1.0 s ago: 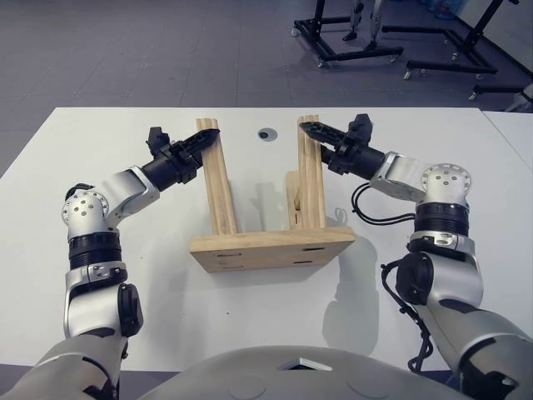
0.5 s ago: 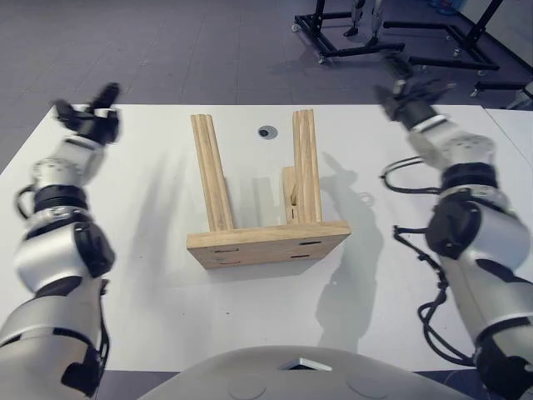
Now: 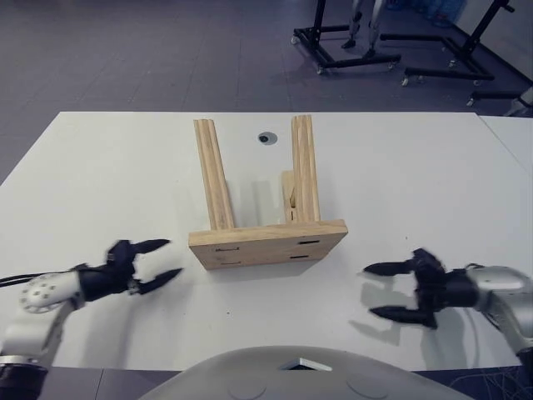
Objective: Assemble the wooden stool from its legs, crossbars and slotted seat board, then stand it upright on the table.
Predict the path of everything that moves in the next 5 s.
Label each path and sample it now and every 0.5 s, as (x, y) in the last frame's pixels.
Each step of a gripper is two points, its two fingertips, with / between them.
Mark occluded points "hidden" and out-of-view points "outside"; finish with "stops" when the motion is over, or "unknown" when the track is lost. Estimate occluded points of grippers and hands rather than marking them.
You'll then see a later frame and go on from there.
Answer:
wooden stool: (262, 209) (260, 206) (260, 206) (262, 204) (262, 180) (261, 151) (258, 129) (252, 124) (255, 126) stops
left gripper: (183, 269)/(171, 241) (209, 263)/(197, 232) (219, 258)/(209, 227) (221, 253)/(214, 234) (215, 203)/(210, 196) (208, 141)/(204, 147) (200, 94)/(199, 109) (194, 82)/(191, 100) (189, 83)/(177, 110) (125, 67)/(97, 85) (62, 51)/(16, 59)
right gripper: (368, 310)/(362, 269) (335, 272)/(332, 237) (311, 256)/(319, 217) (306, 247)/(313, 225) (309, 199)/(313, 192) (312, 141)/(315, 146) (310, 95)/(312, 109) (301, 81)/(303, 102) (319, 71)/(326, 109) (372, 52)/(404, 73) (426, 34)/(481, 36)

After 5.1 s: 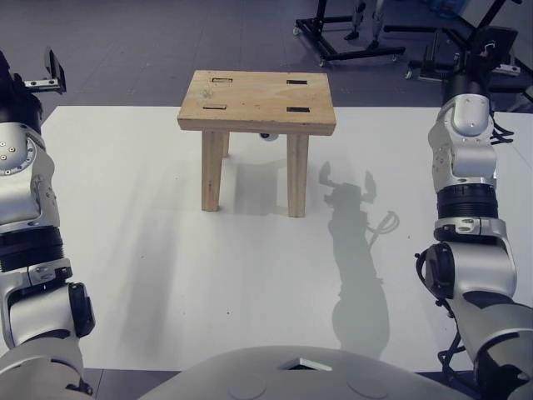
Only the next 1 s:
left gripper: (49, 47)/(0, 54) (57, 51)/(2, 58) (63, 54)/(3, 61)

